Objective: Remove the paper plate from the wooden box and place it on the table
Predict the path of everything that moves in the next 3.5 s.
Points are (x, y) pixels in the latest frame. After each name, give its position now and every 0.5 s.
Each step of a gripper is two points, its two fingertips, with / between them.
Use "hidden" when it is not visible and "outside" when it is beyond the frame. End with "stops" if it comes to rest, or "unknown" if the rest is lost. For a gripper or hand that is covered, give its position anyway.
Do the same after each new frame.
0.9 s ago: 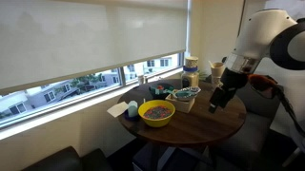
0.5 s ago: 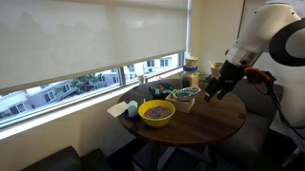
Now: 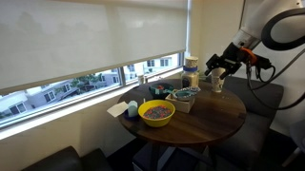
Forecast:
black and white patterned paper plate: (187, 93) (187, 93) (187, 93) (185, 93) (186, 84) (193, 99) (197, 114) (198, 120)
teal measuring cup: (184, 94) (184, 94) (184, 94) (184, 94) (187, 85) (197, 100) (201, 117) (201, 123)
gripper: (220, 79)/(206, 75) (211, 87)/(198, 83) (199, 90)/(190, 87) (197, 94)/(194, 94) (196, 85)/(196, 85) (202, 95)/(202, 95) (208, 118)/(207, 118) (208, 114)/(203, 114)

